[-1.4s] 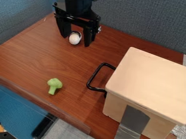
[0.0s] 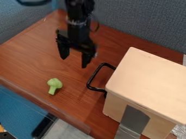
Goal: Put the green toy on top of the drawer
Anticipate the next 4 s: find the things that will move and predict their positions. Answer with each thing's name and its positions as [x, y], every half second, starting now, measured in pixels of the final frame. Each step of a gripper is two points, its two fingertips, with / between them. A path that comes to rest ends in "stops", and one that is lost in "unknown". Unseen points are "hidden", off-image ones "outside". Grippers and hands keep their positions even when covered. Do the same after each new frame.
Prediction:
green toy broccoli: [55, 86] [55, 86] [55, 86] [58, 84] [70, 75] [83, 65] [96, 56] [120, 63] [136, 67]
black robot gripper: [64, 59]/[84, 68] [48, 74]/[70, 83] [42, 83]/[64, 92] [47, 84]/[68, 92] [60, 75]/[80, 82] [73, 66]/[92, 73] [86, 57]/[104, 64] [110, 64]/[128, 71] [125, 64]/[146, 74]

